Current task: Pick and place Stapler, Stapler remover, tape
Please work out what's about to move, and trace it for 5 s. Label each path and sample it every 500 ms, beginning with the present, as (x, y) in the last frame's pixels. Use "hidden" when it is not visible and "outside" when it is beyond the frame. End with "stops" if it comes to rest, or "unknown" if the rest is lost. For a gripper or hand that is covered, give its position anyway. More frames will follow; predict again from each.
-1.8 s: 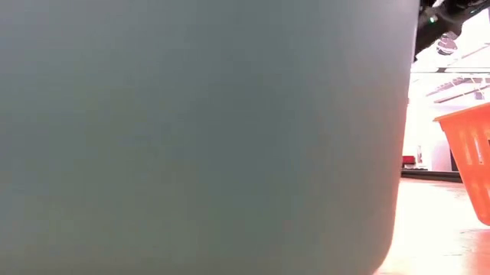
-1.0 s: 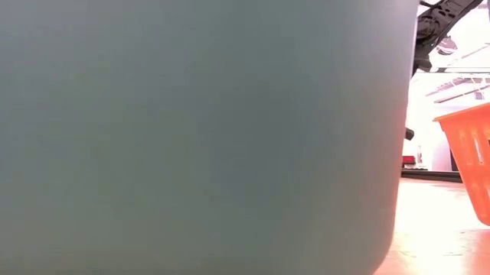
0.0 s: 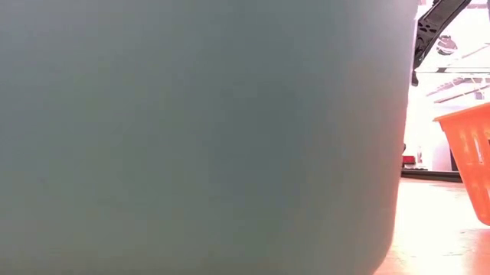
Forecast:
orange plastic basket: (471, 153) (471, 153) (471, 153) (471, 153) (477, 137) (482, 125) (477, 143) stops

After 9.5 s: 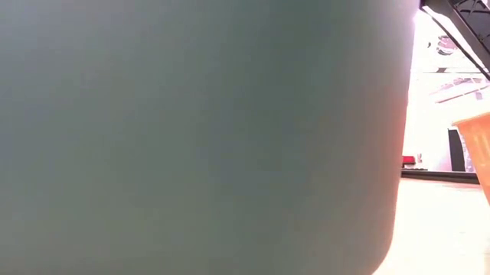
orange plastic basket: (478, 146) (476, 137) (475, 129) (473, 154) (472, 151) hidden hidden hidden hidden (483, 135) (483, 135)

